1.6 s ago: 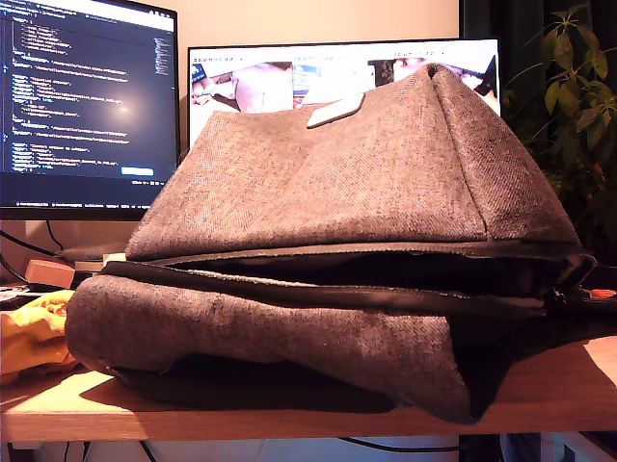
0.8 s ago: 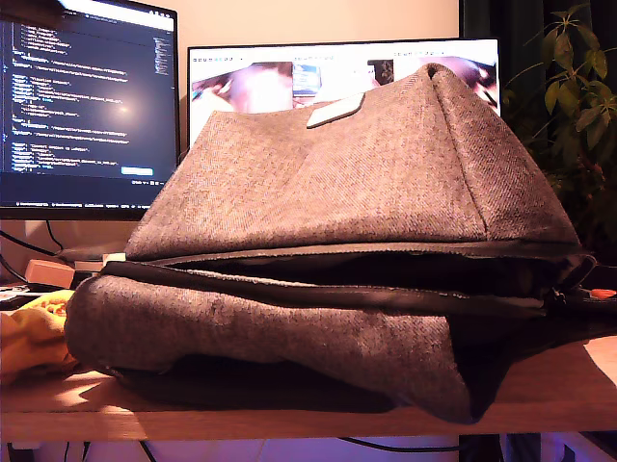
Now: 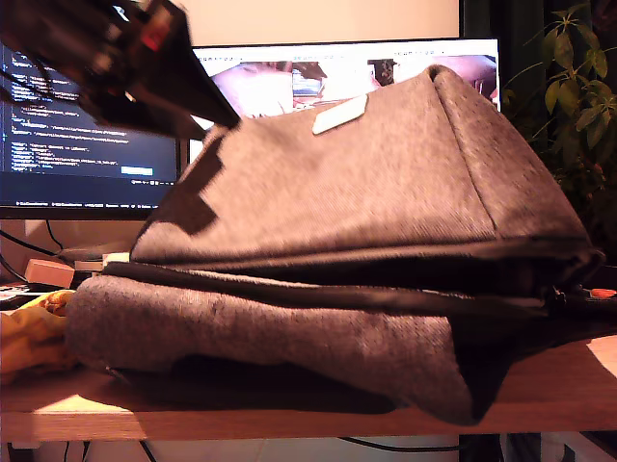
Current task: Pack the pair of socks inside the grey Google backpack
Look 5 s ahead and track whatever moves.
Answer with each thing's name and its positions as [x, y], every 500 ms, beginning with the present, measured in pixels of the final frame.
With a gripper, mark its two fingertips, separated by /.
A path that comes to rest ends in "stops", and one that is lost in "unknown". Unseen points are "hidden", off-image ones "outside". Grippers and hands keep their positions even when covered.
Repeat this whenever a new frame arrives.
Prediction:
grey backpack: [341, 260] [345, 261] [350, 261] [352, 264] [357, 268] [381, 253] [388, 246] [395, 239] [395, 240] [395, 235] [389, 233]
left gripper: [206, 139]/[238, 125] [212, 133]/[248, 119] [218, 128]/[258, 113] [231, 136]/[269, 123] [266, 169]/[282, 169] [276, 105]/[290, 99] [279, 91]/[293, 84] [281, 76]/[297, 69] [280, 78]/[295, 71] [265, 58]/[293, 42] [229, 62]/[250, 35]
right gripper: outside outside outside [538, 21]/[551, 28] [526, 12]/[539, 22] [487, 18]/[502, 24] [369, 86]/[400, 82] [251, 155]/[298, 140] [264, 190]/[306, 179] [287, 190]/[311, 182] [303, 184]/[319, 176]

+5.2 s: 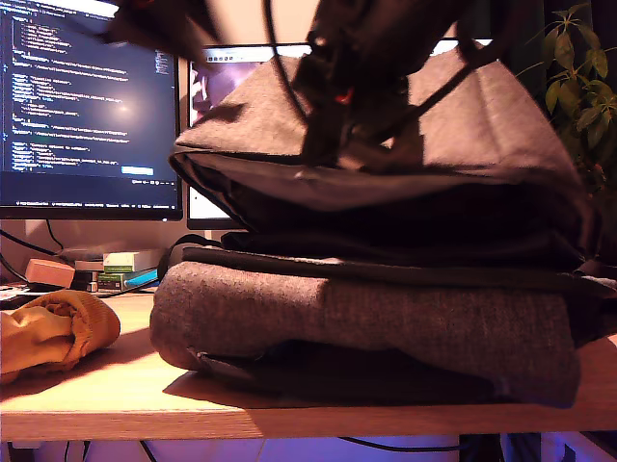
grey backpack: [386, 235] [386, 220] [385, 210] [384, 204] [383, 205] [383, 205] [381, 191] [381, 178] [386, 197] [403, 209] [420, 189]
pair of yellow socks: [52, 334] [52, 334] [52, 334] [52, 334] [52, 334] [52, 334] [57, 289] [75, 212] [144, 102] [231, 56] [295, 59]
left gripper: [212, 73]/[222, 44] [147, 121]/[164, 121] [99, 173]/[125, 179] [66, 225]/[108, 223] [43, 268]/[116, 268] [18, 320]/[95, 320] [48, 275]/[89, 275] [80, 195]/[99, 194] [157, 78]/[173, 74] [248, 27]/[265, 22] [307, 27]/[321, 21]
right gripper: [307, 183]/[322, 175] [312, 69]/[325, 62] outside outside outside outside outside outside outside outside outside

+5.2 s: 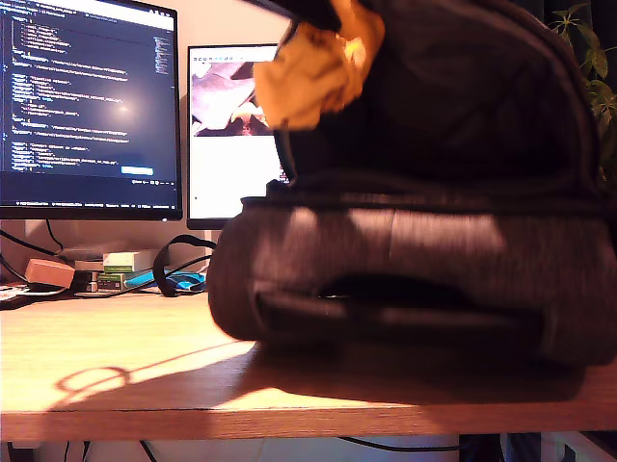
grey backpack: [424, 181] [424, 181] [424, 181] [415, 175] [393, 160] [368, 165] [342, 169] [339, 162] [334, 162] [320, 156] [314, 159]
pair of yellow socks: [319, 65] [316, 61] [311, 60] [303, 63] [293, 73] [313, 39] [334, 6] [324, 2] [322, 4] [311, 9] [333, 19]
left gripper: [330, 33]/[341, 27] [327, 29]/[339, 22] [323, 29]/[334, 23] [315, 34]/[326, 28] [301, 46]/[312, 39] outside outside outside outside outside outside

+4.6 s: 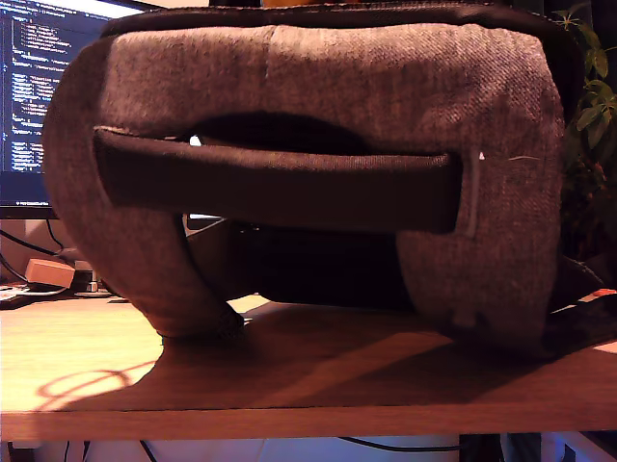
grey backpack: [318, 156] [314, 160] [309, 164] [310, 170] [322, 177] [339, 181] [343, 193] [334, 218] [332, 240] [328, 260] [328, 260]
pair of yellow socks: [310, 10] [336, 20] [361, 30] [374, 35] hidden hidden hidden [322, 186] [321, 216] hidden hidden
right gripper: outside outside outside outside outside outside outside [338, 77]/[349, 65] [335, 122]/[352, 116] [356, 125]/[386, 139] [329, 69]/[349, 69]

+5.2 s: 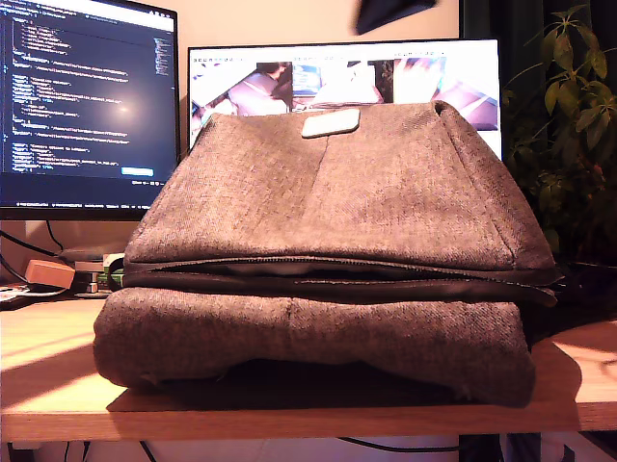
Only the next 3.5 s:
left gripper: outside [69, 65]/[125, 69] [10, 54]/[36, 50] outside outside outside outside outside
right gripper: [356, 34]/[370, 27] [463, 37]/[478, 44] outside outside outside outside outside outside

